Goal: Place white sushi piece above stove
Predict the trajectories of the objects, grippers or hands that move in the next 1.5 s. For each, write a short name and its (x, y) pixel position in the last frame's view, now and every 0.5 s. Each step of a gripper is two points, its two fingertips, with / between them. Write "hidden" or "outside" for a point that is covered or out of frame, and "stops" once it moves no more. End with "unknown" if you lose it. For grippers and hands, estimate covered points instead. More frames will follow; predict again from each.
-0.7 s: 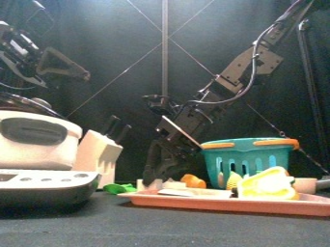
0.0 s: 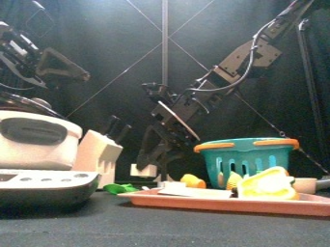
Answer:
white sushi piece: (143, 171) (114, 155) (96, 168) (92, 183)
left gripper: (89, 76)/(87, 79) (81, 69)/(79, 71) (74, 71)/(72, 74) (74, 71)/(72, 74)
right gripper: (139, 170)/(147, 169) (109, 154)/(119, 154) (87, 165)/(102, 168) (81, 174)/(100, 178)

